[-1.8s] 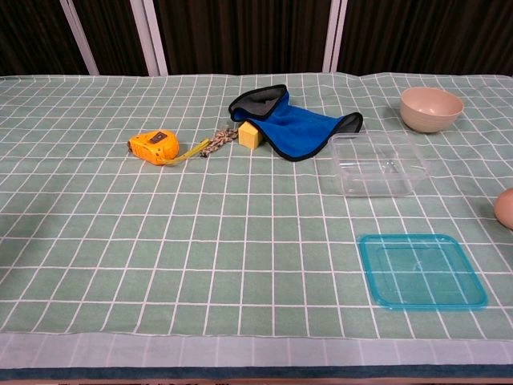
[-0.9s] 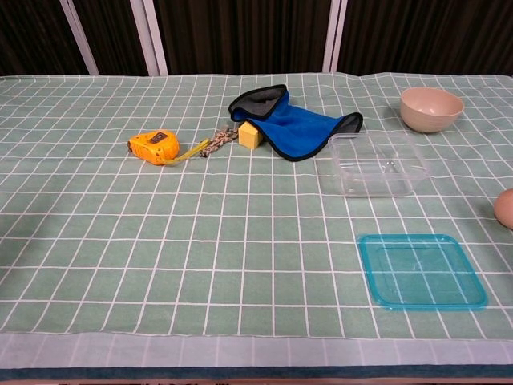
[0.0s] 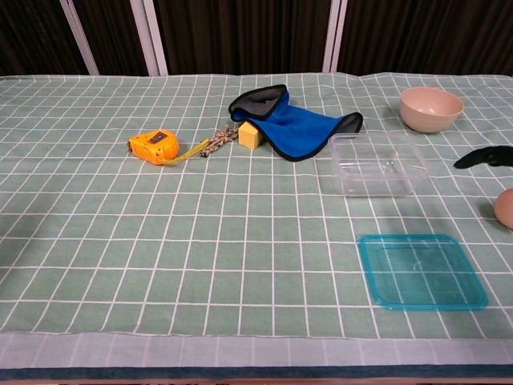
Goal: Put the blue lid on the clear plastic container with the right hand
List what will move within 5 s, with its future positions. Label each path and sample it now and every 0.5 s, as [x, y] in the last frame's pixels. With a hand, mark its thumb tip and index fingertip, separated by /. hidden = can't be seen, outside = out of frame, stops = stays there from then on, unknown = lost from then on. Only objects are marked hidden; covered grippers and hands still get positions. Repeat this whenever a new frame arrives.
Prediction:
right robot hand: [511, 261]/[454, 166] [469, 298]/[410, 201] [459, 306]/[405, 210] [449, 310]/[399, 213] [436, 310]/[390, 214] [433, 312]/[388, 217] [431, 313]/[386, 220] [429, 313]/[384, 219] [427, 313]/[382, 219] stops

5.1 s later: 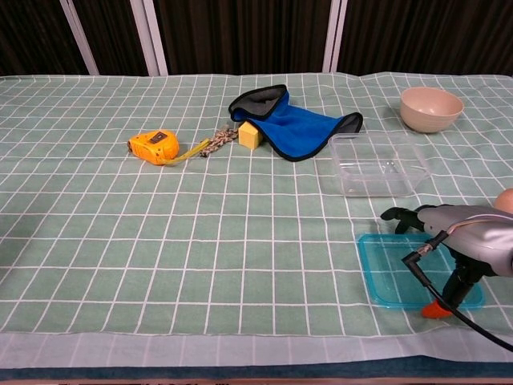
translucent blue lid: [418, 269] [417, 269] [409, 267] [406, 255] [417, 220] [435, 156] [422, 116] [405, 105] [394, 123] [384, 139] [378, 146]
right robot hand: [422, 313]/[381, 217] [422, 312]/[381, 217] [414, 309]/[374, 214] [412, 295]/[372, 199] [421, 258]/[385, 160] [438, 193]/[407, 94] [424, 147]/[395, 61] [407, 132]/[377, 59] [398, 149]/[362, 79] [390, 165]/[352, 97] [383, 171]/[346, 105]

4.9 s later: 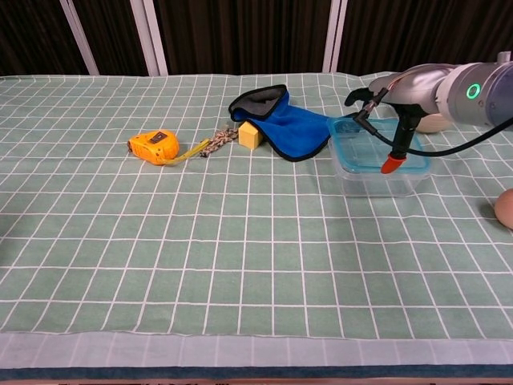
right robot hand: [384, 171]/[346, 104] [381, 174]/[345, 108] [381, 175]/[346, 110] [382, 177]/[346, 112] [382, 178]/[346, 114] [382, 177]/[347, 114] [385, 159]/[352, 93] [391, 125]/[374, 83] [385, 107]/[383, 92] [382, 107]/[385, 102] [385, 119]/[389, 116]

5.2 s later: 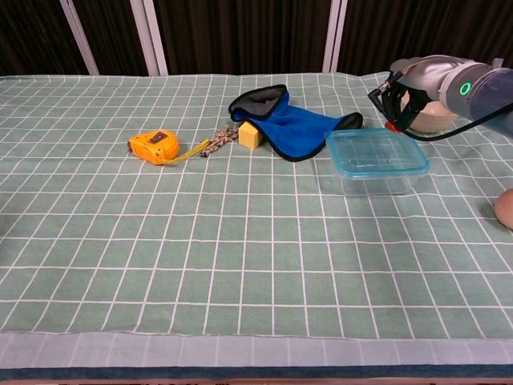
right robot hand: [386, 125]/[390, 122] [388, 129]/[392, 126] [389, 136]/[392, 132] [389, 137]/[391, 133] [376, 118]/[379, 114] [358, 114]/[362, 110] [343, 128]/[345, 124] [336, 133]/[340, 129] [334, 138]/[338, 134] [334, 141]/[338, 137] [338, 134]/[338, 116]

